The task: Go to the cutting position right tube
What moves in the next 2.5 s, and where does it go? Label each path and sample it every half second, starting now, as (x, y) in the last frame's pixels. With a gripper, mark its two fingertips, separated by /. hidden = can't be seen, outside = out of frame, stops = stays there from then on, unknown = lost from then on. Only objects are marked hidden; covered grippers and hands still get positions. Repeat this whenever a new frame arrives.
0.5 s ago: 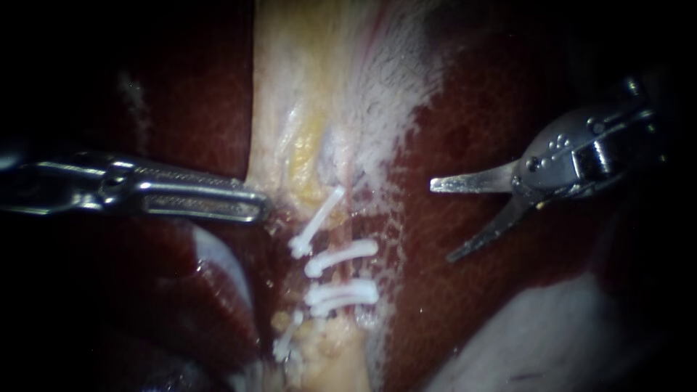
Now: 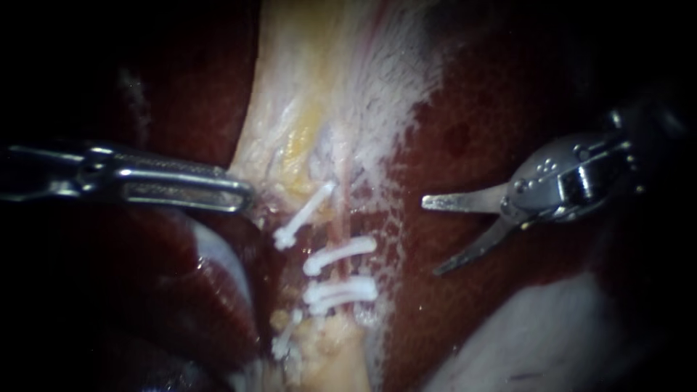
pale yellowish gallbladder: (305, 105) (292, 113) stops
white surgical clip: (303, 217) (268, 215) (268, 218) (270, 220) (273, 221) (274, 223)
left gripper: (254, 192)/(251, 205) (218, 170)/(213, 184) (219, 173)/(215, 187) (222, 176)/(217, 189) stops
right gripper: (423, 201)/(435, 273) (383, 254)/(390, 315) (355, 265)/(354, 306) (341, 269)/(335, 299) (325, 285)/(315, 300) (318, 286)/(305, 301)

